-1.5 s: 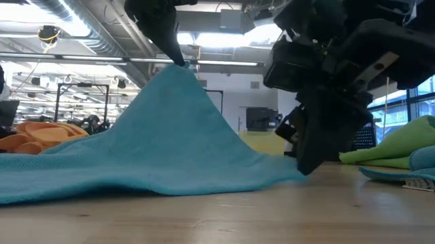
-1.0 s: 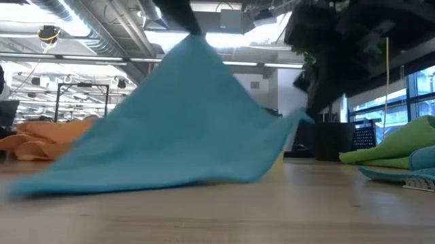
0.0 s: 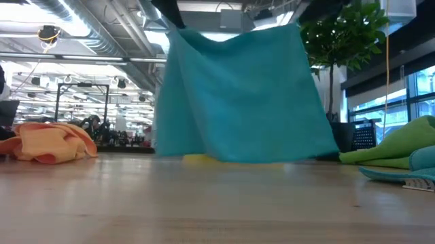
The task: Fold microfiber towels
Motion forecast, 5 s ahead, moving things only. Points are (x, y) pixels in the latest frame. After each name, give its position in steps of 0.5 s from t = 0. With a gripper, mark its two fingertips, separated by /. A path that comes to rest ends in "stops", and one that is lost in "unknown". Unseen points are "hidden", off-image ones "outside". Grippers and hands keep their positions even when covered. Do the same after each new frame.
blue microfiber towel: (243, 99) (233, 102) (222, 105) (212, 108) (216, 116) (204, 130) (180, 150) (167, 162) stops
robot's left gripper: (181, 28)/(181, 28) (179, 9)/(179, 9) (127, 18)/(127, 18) (27, 7)/(27, 7) outside outside (54, 104)/(54, 104) (82, 124)/(82, 124) (90, 128)/(90, 128) (85, 104)/(80, 106) (16, 120)/(7, 122)
robot's right gripper: (300, 16)/(300, 16) (300, 20)/(300, 20) (338, 31)/(338, 31) outside outside (349, 121)/(349, 121) (304, 151)/(304, 151) (311, 164)/(311, 164) (313, 168)/(313, 168) (308, 168)/(306, 168) (309, 139)/(307, 140)

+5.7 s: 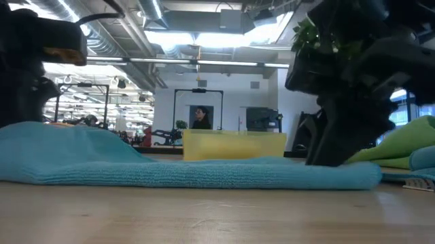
blue microfiber towel: (167, 165) (169, 167) (171, 169) (171, 169) (171, 169) (171, 169) (171, 169) (171, 169) (168, 167) (150, 156) (147, 155)
robot's left gripper: (33, 156)/(23, 156) outside outside (13, 110)/(7, 108) (48, 146)/(35, 145) (45, 151)/(29, 145) (44, 156)/(29, 151) (48, 155)/(35, 149) (35, 154)/(30, 151) (45, 86)/(45, 86) (29, 102)/(29, 102)
robot's right gripper: (316, 170)/(309, 173) (335, 185)/(328, 186) (335, 185)/(328, 186) (337, 186)/(329, 186) (337, 186)/(329, 186) (336, 185)/(328, 185) (335, 185)/(327, 185) (335, 185)/(327, 185) (334, 184)/(326, 185) (325, 182)/(318, 183) (325, 182)/(318, 183)

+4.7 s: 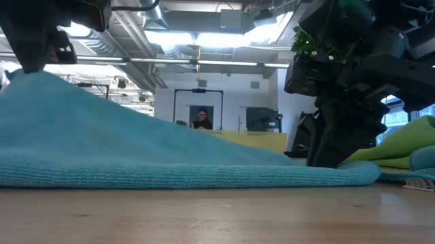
blue microfiber towel: (139, 149) (153, 159) (170, 167) (170, 167) (170, 167) (170, 167) (170, 168) (166, 169) (161, 168) (156, 163) (169, 174)
robot's left gripper: (31, 74)/(31, 74) (21, 124)/(20, 124) (33, 107)/(31, 105) outside outside outside outside outside outside outside outside

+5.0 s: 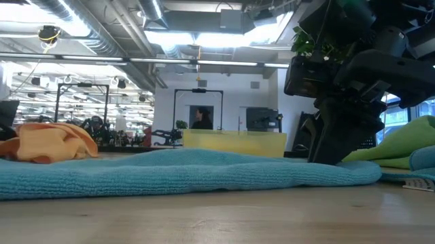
blue microfiber towel: (169, 174) (169, 174) (170, 174) (182, 175) (177, 175) stops
robot's right gripper: (328, 183)/(322, 184) (328, 183)/(322, 184) (325, 172)/(317, 175) (325, 153)/(310, 154) (316, 171)/(313, 170) (313, 162)/(307, 161) (303, 141)/(293, 141) (296, 103)/(294, 105) (313, 128)/(313, 128) (310, 125)/(310, 125) (305, 119)/(304, 120)

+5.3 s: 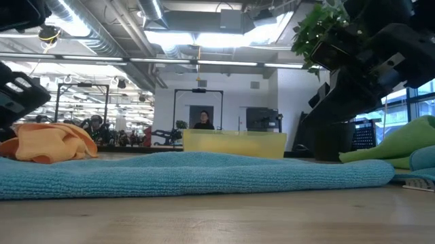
blue microfiber towel: (177, 175) (175, 175) (173, 175) (171, 176) (196, 176) (221, 177) (248, 179) (275, 180) (291, 182) (301, 183) (302, 182)
robot's left gripper: outside outside outside outside outside outside (35, 193)/(35, 193) (63, 186)/(63, 186) (105, 163)/(105, 163) (119, 132)/(119, 132) (186, 44)/(186, 44)
robot's right gripper: (305, 119)/(304, 120) (296, 120)/(296, 120) (296, 154)/(296, 154) (299, 167)/(298, 167) (327, 172)/(327, 172) (361, 177)/(360, 177) (394, 183)/(394, 183) (415, 185)/(415, 185) (429, 183)/(428, 183) (423, 173)/(422, 173) (416, 187)/(416, 187)

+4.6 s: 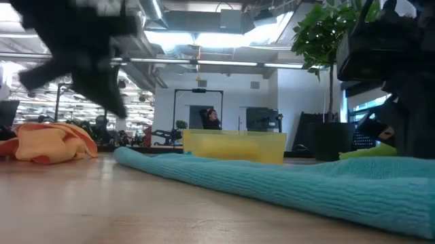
blue microfiber towel: (302, 183) (302, 182) (302, 182) (302, 182) (302, 184) (296, 182) (299, 171) (306, 151) (275, 132) (263, 132) (249, 118)
robot's left gripper: (126, 114)/(126, 114) (210, 57)/(207, 55) (321, 84)/(324, 83) (369, 137)/(388, 149) (355, 178)/(366, 205) (353, 190)/(360, 204) (373, 177)/(373, 177) (299, 75)/(299, 75) (260, 61)/(260, 61) (269, 68)/(269, 68) (270, 29)/(270, 29)
robot's right gripper: (422, 179)/(422, 180) (408, 186)/(407, 186) (380, 182)/(379, 182) (381, 182)/(379, 183) (381, 183)/(379, 183) (380, 183)/(378, 184) (390, 144)/(371, 146) outside/(374, 117) (340, 53)/(311, 67) (297, 21)/(288, 47) (296, 77)/(296, 86)

